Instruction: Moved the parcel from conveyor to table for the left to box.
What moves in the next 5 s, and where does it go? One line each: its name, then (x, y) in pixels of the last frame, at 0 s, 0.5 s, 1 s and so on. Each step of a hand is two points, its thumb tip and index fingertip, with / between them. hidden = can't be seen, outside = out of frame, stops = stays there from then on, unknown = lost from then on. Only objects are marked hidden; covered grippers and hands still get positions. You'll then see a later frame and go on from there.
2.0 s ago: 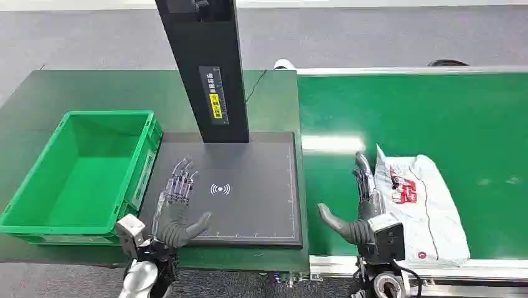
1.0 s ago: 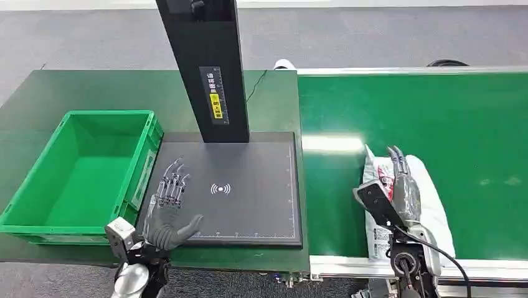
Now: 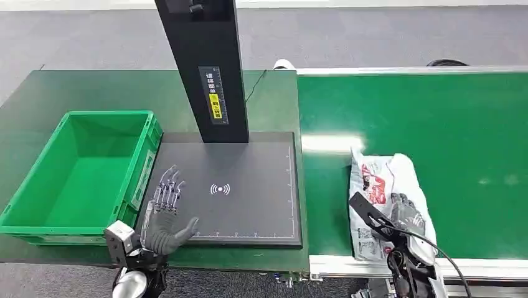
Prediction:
white parcel bag with red print: (391, 207) (376, 204) (366, 201) (359, 198) (362, 177) (397, 146) (354, 152) (246, 195) (233, 204) (231, 205) (233, 210)
left robot hand: (197, 218)/(184, 182) (194, 218)/(181, 183) (193, 218)/(180, 183) (191, 219)/(178, 183) (184, 223)/(171, 186) (185, 221)/(171, 183) (185, 219)/(172, 181) (188, 216)/(175, 177) (190, 217)/(176, 178) (189, 219)/(176, 180) (190, 221)/(177, 181)
right robot hand: (370, 207)/(394, 194) (359, 208)/(373, 193) (352, 206)/(366, 192) (348, 201)/(362, 188) (359, 181)/(376, 165) (394, 164)/(420, 148) (353, 172)/(373, 151) (256, 203)/(253, 176) (240, 214)/(232, 183) (244, 213)/(236, 158) (253, 207)/(257, 151)

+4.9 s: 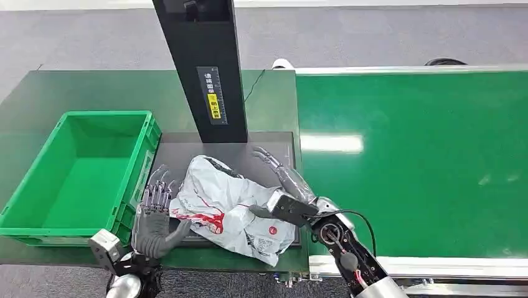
white parcel bag with red print: (233, 210) (233, 210) (233, 210) (236, 212) (236, 212) (229, 206) (215, 197) (188, 185) (147, 164) (98, 157) (84, 164)
white parcel bag with red print: hidden hidden hidden hidden hidden hidden (523, 171) (521, 175) (518, 179) (516, 183) (514, 186)
left robot hand: (189, 221)/(176, 181) (199, 224)/(183, 183) (216, 235)/(204, 185) (221, 237)/(219, 195) (218, 233)/(220, 199) (206, 223)/(201, 192) (188, 214)/(176, 183) (162, 210)/(145, 174) (132, 186)/(108, 161) (91, 174)/(64, 156) (77, 175)/(53, 160)
right robot hand: (250, 208)/(253, 152) (269, 201)/(280, 145) (292, 200)/(306, 149) (306, 201)/(323, 153) (314, 200)/(333, 154) (316, 199)/(335, 154) (318, 198)/(337, 154) (318, 198)/(337, 154) (319, 202)/(338, 156) (322, 205)/(343, 160) (324, 204)/(344, 160)

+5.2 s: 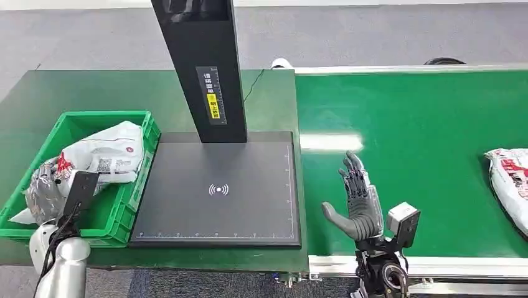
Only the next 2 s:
white parcel bag with red print: (87, 166) (96, 177) stops
white parcel bag with red print: (513, 188) (511, 191) (509, 194) (506, 196) (504, 198)
left robot hand: (78, 175)/(57, 161) (78, 170)/(6, 147) (72, 169)/(13, 186) (132, 184)/(97, 148) (219, 218)/(223, 176)
right robot hand: (323, 204)/(344, 159) (323, 203)/(344, 159) (321, 197)/(342, 153) (314, 199)/(332, 152) (290, 208)/(304, 155)

